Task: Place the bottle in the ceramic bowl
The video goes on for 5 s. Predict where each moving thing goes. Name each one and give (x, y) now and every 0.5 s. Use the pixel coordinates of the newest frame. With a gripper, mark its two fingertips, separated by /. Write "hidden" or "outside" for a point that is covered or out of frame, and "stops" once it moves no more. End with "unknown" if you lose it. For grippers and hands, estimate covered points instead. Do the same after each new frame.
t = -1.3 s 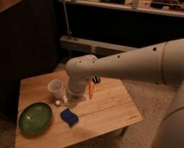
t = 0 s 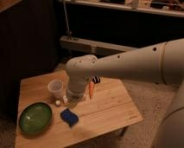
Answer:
robot's right gripper: (70, 106)/(70, 108) (70, 106)/(70, 108) (70, 106)/(70, 108) (70, 105)/(70, 108) (68, 88)/(69, 91) (70, 76)/(71, 80) (70, 76)/(71, 80) (70, 78)/(72, 82) (74, 87)/(76, 93) (75, 89)/(80, 104) (75, 91)/(81, 108)

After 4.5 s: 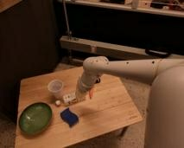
clear plastic bottle with white label and cap: (72, 98) (72, 98) (72, 98) (72, 98) (72, 99) (75, 93) (74, 89) (61, 94) (41, 105) (32, 113) (32, 119)
robot's right gripper: (75, 89)/(80, 104) (75, 91)/(81, 108) (71, 88)/(78, 103) (70, 91)/(77, 106) (70, 97)/(73, 104) (76, 92)/(76, 93) (76, 88)/(76, 89) (63, 96)/(63, 97) (42, 107)/(42, 108) (32, 114)/(34, 117) (30, 116)/(39, 128)

